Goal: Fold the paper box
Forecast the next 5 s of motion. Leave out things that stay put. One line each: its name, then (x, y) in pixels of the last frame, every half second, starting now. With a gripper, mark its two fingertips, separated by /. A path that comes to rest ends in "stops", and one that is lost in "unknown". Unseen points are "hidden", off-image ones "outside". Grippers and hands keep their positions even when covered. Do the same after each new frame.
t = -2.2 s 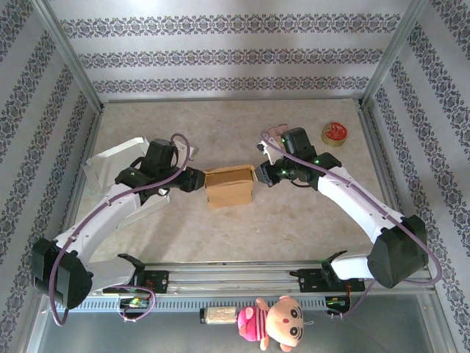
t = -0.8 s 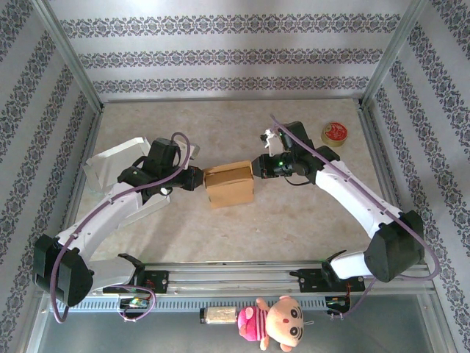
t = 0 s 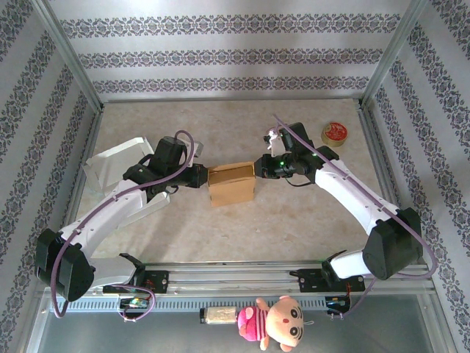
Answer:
brown cardboard box: (231, 185) (231, 184) (231, 184) (231, 184) (232, 185) (232, 185) (232, 185) (232, 185) (234, 190) (241, 215) (244, 220)
robot's left gripper: (207, 175)/(208, 175) (209, 173)/(210, 173) (208, 173)/(209, 173) (207, 175)/(209, 175) (201, 180)/(211, 179) (198, 173)/(210, 172) (207, 172)/(212, 171) (200, 178)/(212, 175) (205, 179)/(214, 177) (210, 207)/(224, 207) (214, 220)/(233, 217)
robot's right gripper: (254, 171)/(255, 172) (254, 171)/(255, 172) (254, 171)/(256, 171) (254, 172)/(256, 172) (252, 175)/(260, 176) (254, 162)/(263, 162) (254, 173)/(258, 173) (251, 171)/(261, 170) (252, 175)/(260, 175) (259, 207)/(272, 204) (259, 213)/(275, 215)

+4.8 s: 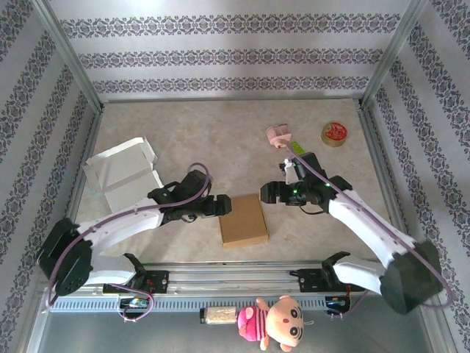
brown cardboard box: (243, 220) (246, 219) (238, 155) (236, 136) (236, 127) stops
white and blue paper box: (126, 182) (126, 182) (126, 182) (126, 182) (126, 182) (126, 182) (126, 182) (126, 189) (158, 195) (198, 201) (223, 201)
robot's left gripper: (208, 210)/(229, 207) (223, 221)/(235, 218) (218, 154)/(227, 151) (219, 126)/(234, 121) (201, 121)/(224, 115) (141, 194)/(163, 182) (133, 221)/(158, 208) (134, 221)/(158, 209) (143, 211)/(168, 199) (162, 199)/(184, 191) (178, 189)/(184, 187)
robot's right gripper: (262, 196)/(279, 198) (256, 219)/(267, 221) (245, 155)/(255, 159) (245, 117)/(257, 123) (253, 100)/(271, 107) (184, 164)/(202, 159) (161, 188)/(175, 181) (161, 192)/(162, 191) (233, 196)/(233, 196) (261, 199)/(276, 198) (247, 162)/(261, 162)

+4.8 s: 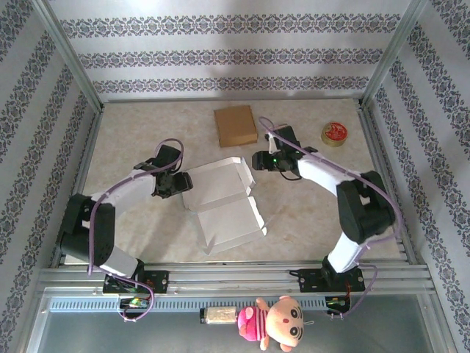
white and blue paper box: (222, 204) (225, 195) (227, 189) (228, 192) (231, 182) (241, 164) (240, 171) (239, 171) (240, 171) (242, 170) (245, 169)
robot's left gripper: (173, 191)/(187, 186) (185, 183)/(185, 183) (192, 154)/(192, 154) (197, 158)/(197, 158) (185, 148)/(197, 152) (185, 150)/(192, 144) (189, 159)/(196, 153) (209, 144)/(215, 139) (217, 140)/(221, 137) (215, 146)/(223, 143) (219, 145)/(227, 144)
robot's right gripper: (255, 163)/(269, 163) (243, 153)/(259, 151) (243, 161)/(256, 139) (247, 161)/(249, 153) (246, 146)/(246, 144) (249, 136)/(250, 135) (247, 150)/(247, 149) (246, 152)/(247, 150) (247, 153)/(247, 151) (250, 151)/(250, 149) (256, 147)/(257, 145)

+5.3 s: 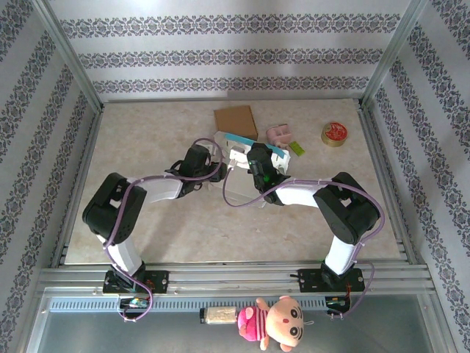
robot's left gripper: (214, 168)/(224, 168) (219, 152)/(228, 152) (218, 150)/(228, 150) (227, 152)/(232, 152) (219, 147)/(228, 146) (207, 137)/(217, 138) (215, 136)/(219, 136) (217, 142)/(219, 142) (219, 145)/(220, 144) (225, 154)/(228, 152) (221, 164)/(227, 161)
robot's right gripper: (257, 147)/(257, 145) (256, 147)/(257, 145) (256, 148)/(257, 146) (255, 148)/(256, 146) (255, 148)/(256, 146) (255, 148)/(256, 146) (254, 149)/(255, 146) (254, 148)/(255, 146) (255, 148)/(256, 146) (254, 149)/(255, 147) (249, 156)/(250, 153)

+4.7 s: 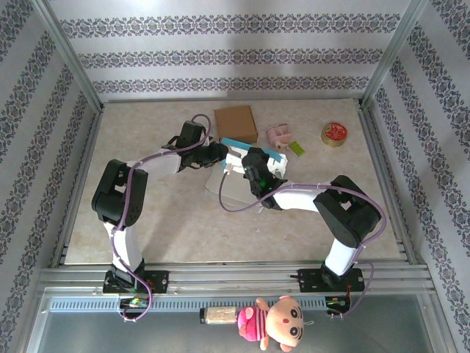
white and blue paper box: (245, 173) (242, 174) (242, 175) (242, 176) (241, 176) (240, 175) (240, 174) (244, 171) (250, 164) (259, 157) (261, 158)
robot's left gripper: (225, 158)/(229, 155) (221, 160)/(228, 158) (199, 135)/(207, 138) (191, 154)/(196, 159) (206, 148)/(211, 156) (217, 150)/(220, 155) (221, 147)/(222, 147) (223, 141)/(229, 147) (231, 141)/(231, 141) stops
robot's right gripper: (252, 152)/(253, 150) (249, 156)/(250, 154) (249, 158)/(250, 155) (247, 159)/(248, 157) (247, 159)/(248, 157) (247, 159)/(248, 157) (246, 160)/(247, 157) (243, 163)/(244, 160) (247, 158)/(249, 154) (250, 153)/(258, 142) (275, 126)/(290, 118)

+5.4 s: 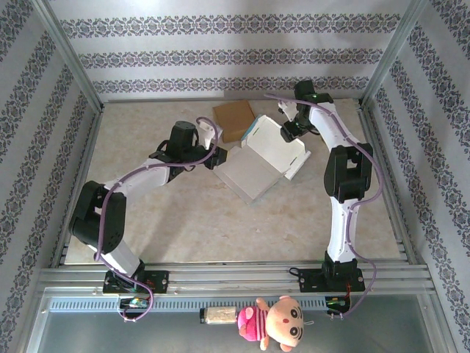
white and blue paper box: (261, 158) (261, 158) (261, 157) (259, 157) (256, 163) (253, 164) (250, 165) (249, 165) (248, 164) (246, 163) (245, 163)
robot's left gripper: (227, 152)/(229, 154) (224, 157)/(226, 158) (212, 150)/(217, 152) (207, 142)/(213, 145) (217, 136)/(221, 141) (219, 140)/(223, 146) (216, 146)/(219, 154) (213, 140)/(216, 147) (219, 141)/(221, 146) (222, 137)/(224, 140) (225, 136)/(226, 137)
robot's right gripper: (288, 137)/(300, 130) (290, 136)/(295, 132) (286, 134)/(286, 134) (277, 126)/(278, 125) (267, 132)/(267, 131) (261, 135)/(261, 135) (257, 138)/(257, 137) (257, 137)/(257, 137) (256, 138)/(256, 137) stops

